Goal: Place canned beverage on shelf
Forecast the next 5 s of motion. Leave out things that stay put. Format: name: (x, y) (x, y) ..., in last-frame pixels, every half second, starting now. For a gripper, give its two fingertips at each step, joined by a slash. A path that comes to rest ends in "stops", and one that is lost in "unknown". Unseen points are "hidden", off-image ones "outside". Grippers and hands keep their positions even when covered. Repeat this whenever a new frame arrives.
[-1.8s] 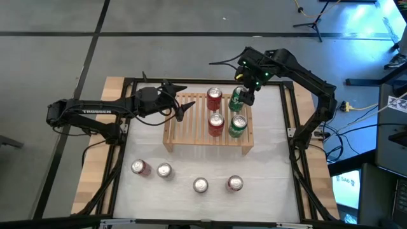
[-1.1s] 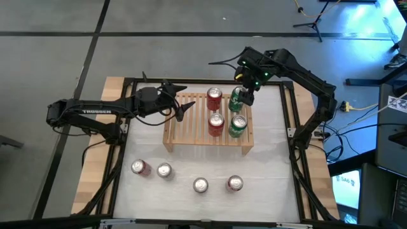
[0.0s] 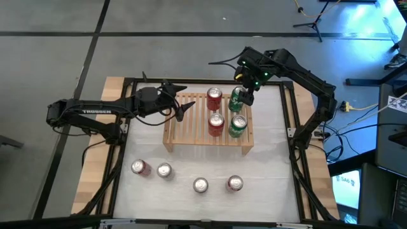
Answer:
robot's right gripper: (238, 101)/(242, 91) (237, 102)/(242, 89) (238, 101)/(242, 88) (234, 92)/(237, 77) (220, 90)/(218, 73) (216, 97)/(211, 82) (214, 101)/(210, 86) (215, 103)/(211, 89) (214, 100)/(213, 88) (215, 98)/(216, 86) (216, 99)/(218, 87)

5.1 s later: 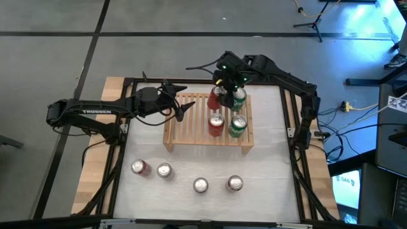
robot's right gripper: (217, 99)/(218, 87) (216, 99)/(218, 87) (218, 98)/(219, 86) (218, 99)/(220, 87) (217, 99)/(218, 88) (216, 100)/(217, 89) (216, 100)/(217, 89) (216, 101)/(217, 90) (216, 104)/(217, 89) (214, 100)/(216, 85) (225, 94)/(228, 77)

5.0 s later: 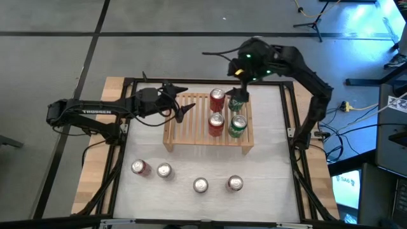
robot's left gripper: (189, 89)/(196, 104) (189, 102)/(193, 119) (183, 129)/(186, 146) (179, 149)/(181, 166) (172, 150)/(177, 166) (157, 157)/(163, 173) (160, 161)/(165, 177) (161, 162)/(165, 178) (163, 164)/(168, 179) (165, 164)/(170, 180) (164, 169)/(168, 180)
robot's right gripper: (225, 94)/(228, 77) (237, 102)/(238, 84) (245, 115)/(246, 95) (252, 131)/(254, 113) (250, 142)/(250, 125) (250, 143)/(250, 127) (251, 145)/(251, 129) stops

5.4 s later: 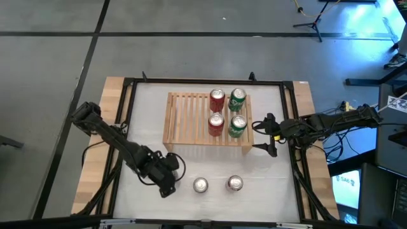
silver soda can: (173, 176) (187, 150) (194, 113) (197, 103) (199, 101) (200, 100) stops
robot's left gripper: (169, 172)/(174, 184) (180, 147)/(185, 159) (188, 108)/(193, 119) (192, 92)/(198, 103) (195, 93)/(200, 104) (195, 92)/(201, 104) (194, 92)/(200, 104) (197, 90)/(203, 102) (200, 88)/(207, 100) (201, 90)/(206, 100) (198, 87)/(204, 98)

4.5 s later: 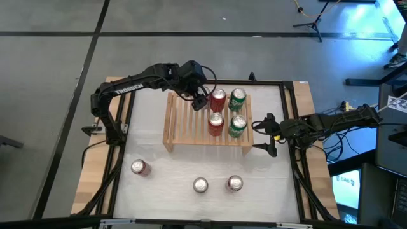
robot's left gripper: (201, 90)/(206, 100) (198, 87)/(204, 98) (197, 89)/(203, 99) (196, 89)/(203, 100) (197, 89)/(203, 101) (196, 89)/(203, 102) (196, 84)/(203, 97) (196, 103)/(202, 120) (197, 151)/(203, 171) (203, 172)/(207, 190) (197, 170)/(202, 187)
robot's right gripper: (252, 146)/(252, 130) (252, 146)/(252, 130) (252, 146)/(252, 130) (252, 146)/(252, 130) (252, 146)/(252, 130) (252, 146)/(252, 130) (252, 146)/(252, 130) (252, 146)/(252, 130) (263, 157)/(256, 141) (262, 161)/(251, 145) (258, 163)/(248, 146)

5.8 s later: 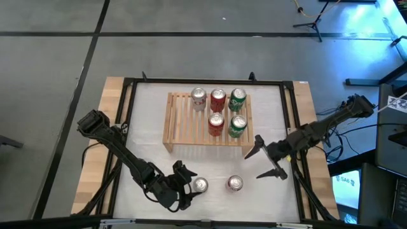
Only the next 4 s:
silver soda can: (200, 186) (200, 186) (200, 186) (201, 184) (201, 183) (202, 185) (202, 177) (201, 155) (200, 134)
robot's left gripper: (198, 175)/(202, 192) (198, 179)/(201, 196) (197, 178)/(200, 195) (199, 177)/(204, 193) (202, 175)/(207, 190) (202, 176)/(206, 189) (205, 178)/(207, 192) (205, 159)/(206, 175) (202, 126)/(205, 141)

